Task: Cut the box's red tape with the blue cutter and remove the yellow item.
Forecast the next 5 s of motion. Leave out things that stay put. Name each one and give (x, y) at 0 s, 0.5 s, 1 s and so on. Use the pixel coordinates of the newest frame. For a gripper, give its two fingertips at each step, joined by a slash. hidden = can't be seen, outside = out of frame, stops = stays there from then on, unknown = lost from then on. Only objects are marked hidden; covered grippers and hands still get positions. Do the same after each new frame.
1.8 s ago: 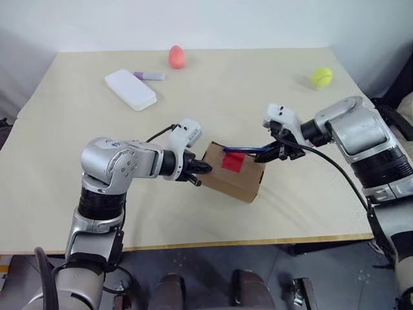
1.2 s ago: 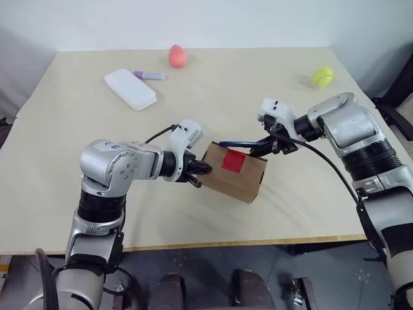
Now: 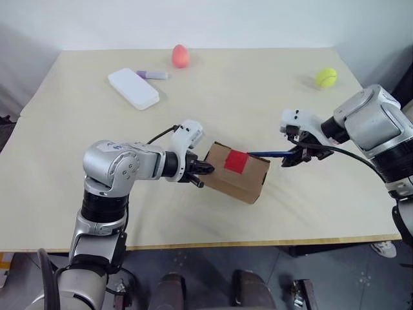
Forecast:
right gripper: (281, 166)/(283, 161) (281, 167)/(283, 162) (281, 168)/(283, 163) (285, 171)/(286, 166) (284, 172)/(285, 167) (281, 171)/(283, 166) (280, 174)/(282, 170) (280, 172)/(282, 168) (281, 169)/(283, 164) (282, 170)/(284, 166) (283, 172)/(285, 167)

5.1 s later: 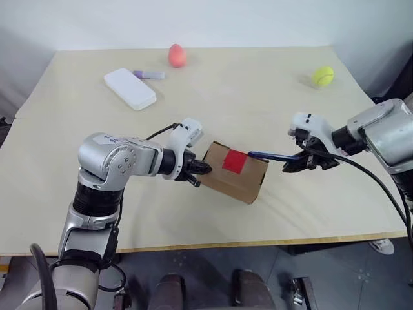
blue cutter: (274, 156) (266, 153) (258, 149) (252, 147) (248, 144) (248, 143) (255, 147) (267, 150) (275, 155) (272, 155) (286, 138)
right gripper: (283, 171)/(284, 167) (275, 167)/(276, 162) (267, 163)/(268, 158) (260, 160)/(261, 155) (257, 157)/(258, 152) (257, 156)/(258, 151) (264, 159)/(265, 154) (279, 162)/(280, 157) (288, 168)/(289, 163) (285, 169)/(286, 164) (294, 158)/(296, 154)

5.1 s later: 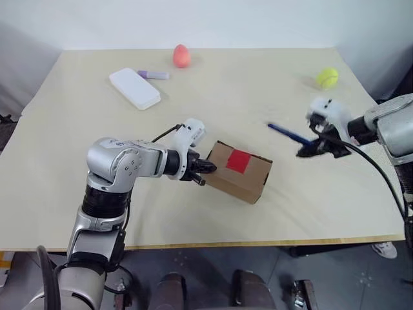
cardboard box with red tape: (237, 172) (235, 172) (238, 173) (243, 176) (246, 174) (246, 174) (238, 173) (235, 173) (233, 171) (220, 176) (218, 175)
blue cutter: (290, 134) (286, 121) (299, 136) (298, 139) (285, 166) (292, 156) (288, 154) (285, 153) (283, 152) (283, 152) hidden
left gripper: (216, 169)/(216, 166) (212, 171)/(211, 169) (211, 177)/(210, 174) (216, 181)/(215, 179) (221, 178)/(220, 176) (224, 173)/(223, 171) (213, 177)/(213, 174) (209, 188)/(208, 185) (212, 180)/(211, 178) (198, 183)/(197, 181) (185, 169)/(184, 167)
right gripper: (296, 156)/(299, 151) (277, 145)/(282, 141) (288, 159)/(293, 156) (288, 163)/(293, 159) (288, 188)/(292, 183) (299, 180)/(319, 176) (285, 157)/(301, 152) (264, 151)/(265, 148) (256, 177)/(257, 174) (241, 187)/(241, 183) (248, 158)/(250, 156)

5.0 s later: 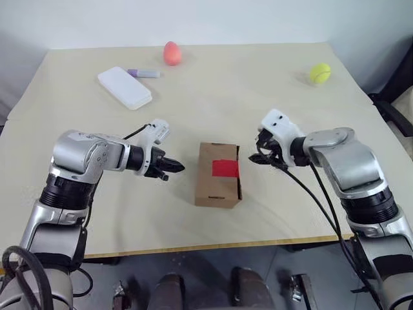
cardboard box with red tape: (218, 175) (220, 175) (222, 176) (222, 176) (224, 177) (225, 178) (222, 178) (218, 178) (219, 173) (223, 164) (243, 154)
blue cutter: hidden hidden hidden hidden (286, 156) (286, 156) (283, 155) (278, 154) hidden hidden (286, 154)
left gripper: (185, 169)/(184, 167) (219, 167)/(219, 165) (225, 167)/(224, 165) (226, 168)/(226, 166) (227, 171)/(226, 168) (227, 171)/(226, 169) (225, 172)/(224, 169) (224, 173)/(223, 171) (223, 168)/(222, 165) (223, 158)/(222, 156) (228, 155)/(227, 152)
right gripper: (248, 158)/(250, 156) (239, 166)/(241, 164) (242, 170)/(243, 169) (243, 173)/(244, 171) (247, 193)/(248, 191) (241, 191)/(242, 188) (236, 184)/(237, 181) (232, 179)/(233, 177) (234, 172)/(234, 169) (236, 160)/(237, 157) (254, 142)/(255, 139)

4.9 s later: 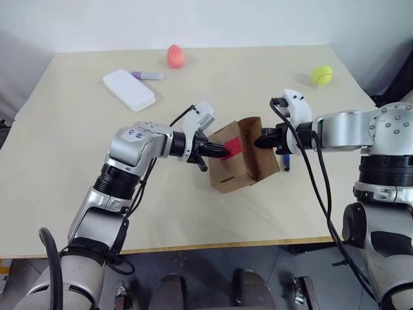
cardboard box with red tape: (241, 155) (248, 149) (251, 147) (245, 148) (244, 149) (245, 163) (246, 163) (249, 163) (249, 163) (250, 162) (253, 160)
yellow plush toy: hidden hidden hidden hidden (223, 147) (228, 156) (223, 158) (223, 158) (224, 157) (226, 156) (231, 151)
left gripper: (230, 154)/(229, 151) (219, 160)/(218, 157) (232, 143)/(230, 140) (246, 149)/(245, 146) (217, 152)/(217, 149) (208, 175)/(208, 172) (205, 174)/(204, 171) (207, 168)/(196, 148) (218, 144)/(210, 122) (229, 168)/(229, 146) (232, 150)/(234, 147)
right gripper: (253, 144)/(254, 141) (260, 134)/(260, 131) (261, 130)/(261, 127) (254, 131)/(254, 128) (280, 132)/(280, 129) (273, 161)/(274, 158) (272, 156)/(274, 153) (278, 155)/(300, 138) (304, 152)/(328, 130) (299, 175)/(324, 148) (306, 198)/(327, 167)

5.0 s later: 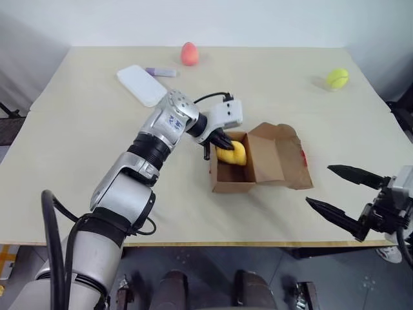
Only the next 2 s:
cardboard box with red tape: (253, 160) (261, 135) (261, 129) (257, 129) (254, 125)
yellow plush toy: (231, 151) (237, 128) (232, 142) (220, 137) (153, 149)
left gripper: (232, 150)/(234, 147) (237, 124)/(240, 121) (232, 138)/(233, 134) (218, 132)/(218, 128) (150, 147)/(151, 144)
right gripper: (306, 198)/(327, 167) (330, 195)/(347, 164) (324, 181)/(340, 150) (326, 181)/(338, 150) (333, 179)/(342, 148)

